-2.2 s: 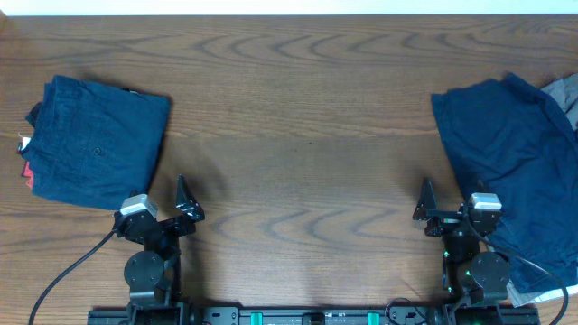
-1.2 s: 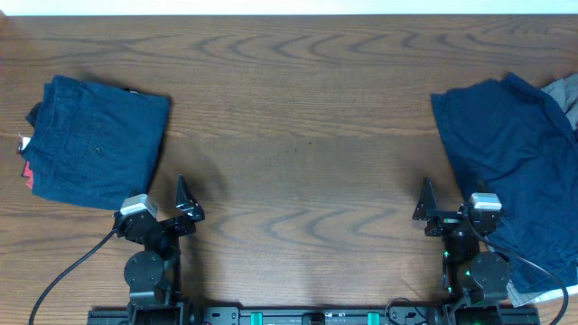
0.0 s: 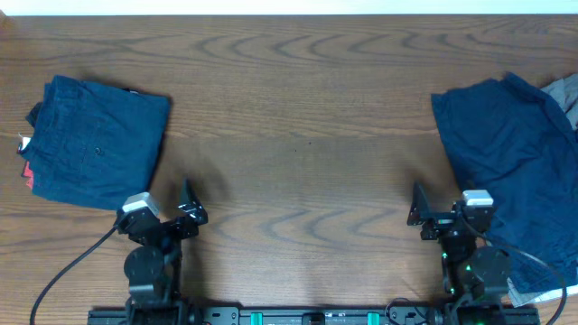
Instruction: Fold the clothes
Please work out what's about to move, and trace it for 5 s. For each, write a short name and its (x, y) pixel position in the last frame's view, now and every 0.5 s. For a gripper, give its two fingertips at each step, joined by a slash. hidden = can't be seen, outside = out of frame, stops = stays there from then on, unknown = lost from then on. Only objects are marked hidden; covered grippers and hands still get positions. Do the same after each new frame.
navy blue shorts: (520, 172) (520, 172) (521, 171) (521, 170) (522, 170) (525, 164) (485, 138) (460, 129) (456, 131) stops
grey shorts: (536, 185) (536, 185) (536, 185) (536, 185) (536, 185) (536, 187) (522, 186) (514, 185) stops
robot's left gripper: (145, 196)/(188, 183) (143, 178)/(187, 162) (152, 182)/(194, 166) (152, 182)/(194, 166) (152, 182)/(194, 166) (152, 182)/(194, 166) (152, 181)/(194, 165) (151, 178)/(193, 161) (187, 165)/(223, 146) (292, 179)/(326, 173) (361, 178)/(394, 176)
robot's right gripper: (418, 182)/(467, 182) (424, 150)/(475, 150) (433, 142)/(470, 142) (446, 142)/(470, 144) (472, 144)/(472, 144) (518, 86)/(518, 86) (423, 55)/(423, 55) (359, 55)/(384, 57) (445, 107)/(491, 121) (479, 133)/(525, 155) (476, 136)/(522, 158)

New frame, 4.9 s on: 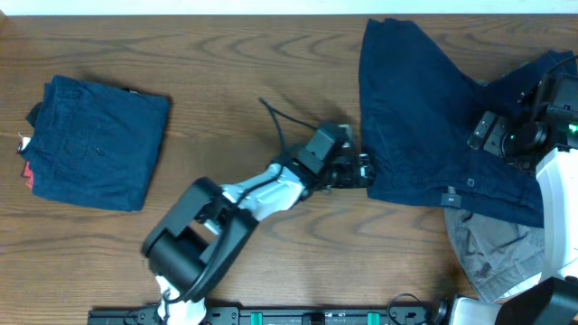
navy blue shorts: (456, 131) (453, 134) (435, 116) (321, 122) (312, 122) (304, 122) (293, 133) (280, 148) (274, 157) stops
grey shorts: (513, 185) (513, 185) (508, 185) (490, 182) (489, 182) (488, 182) (485, 178) (482, 172) (479, 168) (495, 166) (517, 190)
robot's left gripper: (349, 176)/(383, 175) (388, 194)/(389, 193) (324, 118)/(325, 118) (199, 110)/(201, 109) (213, 176)/(248, 156) (293, 224)/(317, 214) (293, 236)/(293, 236) (190, 220)/(190, 220) (162, 222)/(162, 222) (176, 219)/(176, 219) (179, 219)/(179, 218)
robot's right gripper: (476, 136)/(522, 158) (476, 136)/(522, 158) (476, 135)/(522, 157) (476, 135)/(522, 158) (474, 136)/(518, 156) (468, 138)/(512, 157) (468, 138)/(511, 157) (459, 146)/(460, 146) (410, 151)/(410, 151) (462, 144)/(462, 144) (564, 157)/(569, 161)

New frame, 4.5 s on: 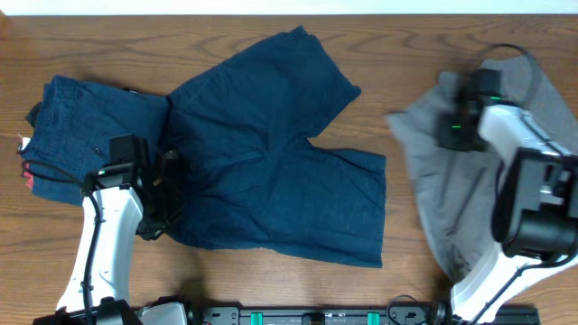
navy blue shorts: (274, 158) (274, 158) (274, 158) (274, 158) (283, 154) (316, 140) (316, 141) (316, 141) (309, 143) (303, 143) (297, 147)
grey shorts: (495, 166) (517, 190) (534, 209) stops
robot's left gripper: (176, 219)/(176, 219) (179, 219)/(179, 218) (179, 219)/(180, 218) (179, 219)/(180, 218) (180, 214)/(181, 214) (210, 191)/(212, 190) (197, 226)/(220, 211) (211, 239)/(229, 220) (222, 233)/(224, 231) (225, 240)/(226, 239) (224, 251)/(224, 250)
robot's right gripper: (462, 144)/(462, 144) (564, 157)/(569, 161) (448, 119)/(460, 125) (328, 161)/(346, 157) (346, 165)/(346, 165) (382, 147)/(399, 146) (397, 126)/(442, 140) (388, 173)/(423, 206) (373, 218)/(402, 254) (379, 224)/(401, 259) (399, 225)/(407, 240)

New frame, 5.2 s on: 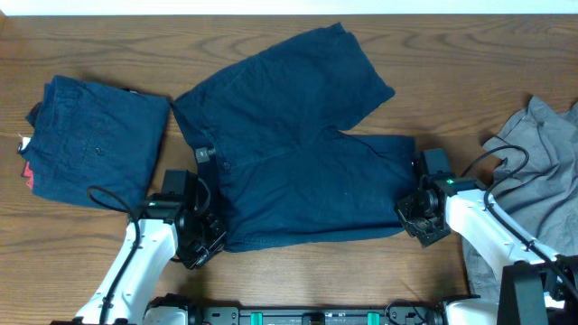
navy blue shorts: (294, 148) (309, 148) (324, 149) (323, 147) (314, 145) (310, 144) (312, 145) (328, 149) (334, 152) (308, 162) (288, 168)
robot's left gripper: (222, 249)/(223, 248) (229, 253)/(230, 253) (245, 237)/(245, 237) (218, 178)/(219, 177) (212, 167)/(214, 164) (186, 180)/(207, 157) (204, 207)/(233, 177) (229, 176)/(250, 163) (242, 196)/(243, 196) (228, 161)/(229, 161) (227, 147)/(228, 146)
robot's right gripper: (408, 228)/(408, 228) (434, 209)/(434, 209) (483, 136)/(483, 136) (427, 74)/(427, 74) (386, 69)/(386, 69) (377, 86)/(390, 89) (405, 146)/(405, 146) (421, 156)/(421, 156) (394, 120)/(394, 120) (287, 171)/(287, 171) (233, 189)/(235, 188)

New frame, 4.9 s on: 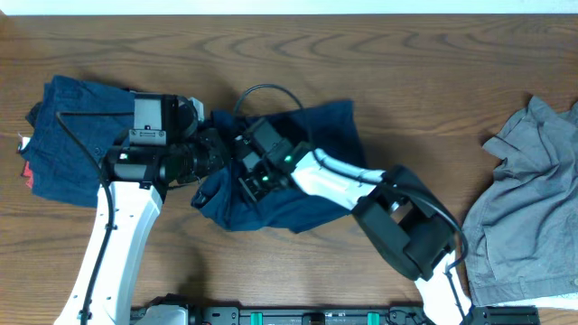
navy blue shorts: (287, 170) (289, 163) (296, 157) (306, 156) (311, 161) (317, 161) (321, 163) (329, 164) (336, 166) stops
robot's left gripper: (228, 151)/(229, 150) (225, 139)/(226, 139) (227, 131)/(228, 131) (284, 113)/(284, 113) (315, 119)/(316, 118) (320, 128)/(329, 121) (286, 121)/(300, 113) (259, 121)/(275, 113) (265, 82)/(288, 78) (272, 100)/(295, 98) (289, 110)/(305, 110)
robot's right gripper: (237, 188)/(238, 187) (295, 152)/(297, 151) (351, 171)/(352, 171) (338, 181)/(338, 181) (338, 182)/(338, 182) (382, 140)/(387, 140) (350, 130)/(358, 129) (317, 190)/(324, 188) (354, 198)/(357, 198) (361, 197)/(364, 197) (361, 197)/(364, 197)

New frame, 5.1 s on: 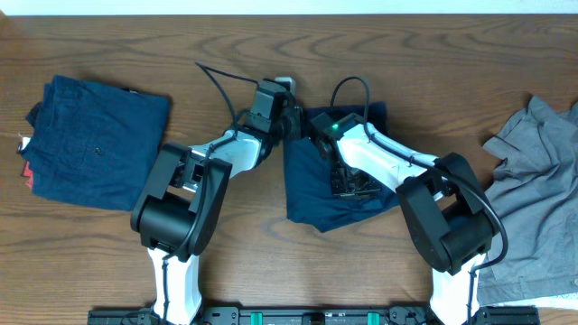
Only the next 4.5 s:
navy blue shorts: (339, 167) (346, 162) (353, 157) (342, 150) (314, 132) (285, 114) (114, 108) (94, 121) (89, 122) (87, 123)
robot's left gripper: (291, 120)/(304, 120) (278, 164)/(294, 164) (272, 122)/(309, 124) (290, 126)/(322, 130) (339, 152)/(345, 154) (251, 97)/(252, 97) (67, 106)/(69, 105) (18, 151)/(49, 116) (91, 113)/(126, 89) (208, 171)/(249, 167)
robot's right gripper: (362, 196)/(365, 196) (389, 152)/(392, 151) (390, 140)/(394, 139) (383, 109)/(415, 110) (384, 116)/(416, 117) (388, 120)/(419, 122) (388, 121)/(419, 123) (388, 121)/(419, 123) (374, 109)/(413, 111) (391, 119)/(436, 129)

